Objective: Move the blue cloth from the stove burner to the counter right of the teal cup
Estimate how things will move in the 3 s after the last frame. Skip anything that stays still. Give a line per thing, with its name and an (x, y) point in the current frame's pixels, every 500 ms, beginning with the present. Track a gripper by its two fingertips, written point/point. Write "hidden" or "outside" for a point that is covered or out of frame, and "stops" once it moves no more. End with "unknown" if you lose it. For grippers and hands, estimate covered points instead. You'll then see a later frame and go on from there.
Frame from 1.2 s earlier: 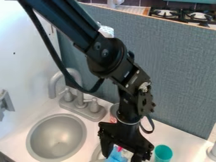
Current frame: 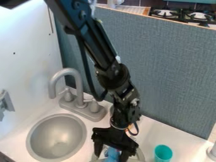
blue cloth: (113, 158) (128, 158) (143, 158) hidden hidden hidden hidden
black robot gripper: (97, 157)/(122, 161) (115, 157)/(138, 161) (133, 158)/(154, 161) outside outside outside outside

